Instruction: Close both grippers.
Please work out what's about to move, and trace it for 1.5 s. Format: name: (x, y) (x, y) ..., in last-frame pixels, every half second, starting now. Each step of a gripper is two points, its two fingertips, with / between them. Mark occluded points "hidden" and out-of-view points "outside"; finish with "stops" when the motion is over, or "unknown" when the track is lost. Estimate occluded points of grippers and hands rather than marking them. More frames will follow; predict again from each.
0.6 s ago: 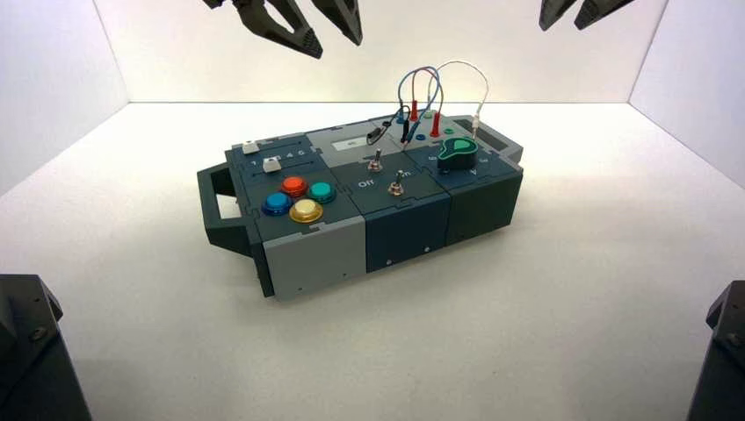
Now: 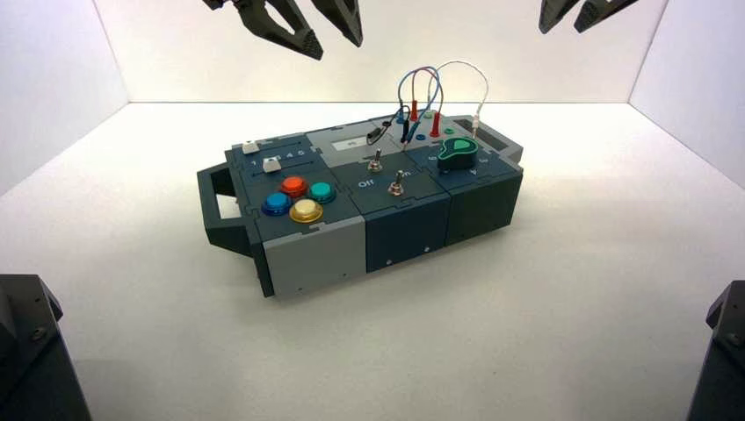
robot's left gripper: (288, 55)/(376, 24) (307, 50)/(352, 34) (330, 36)/(332, 35) (330, 36)/(332, 36)
robot's right gripper: (524, 15)/(606, 18) (551, 18)/(583, 19) (566, 17)/(568, 17) (568, 18)/(569, 18)

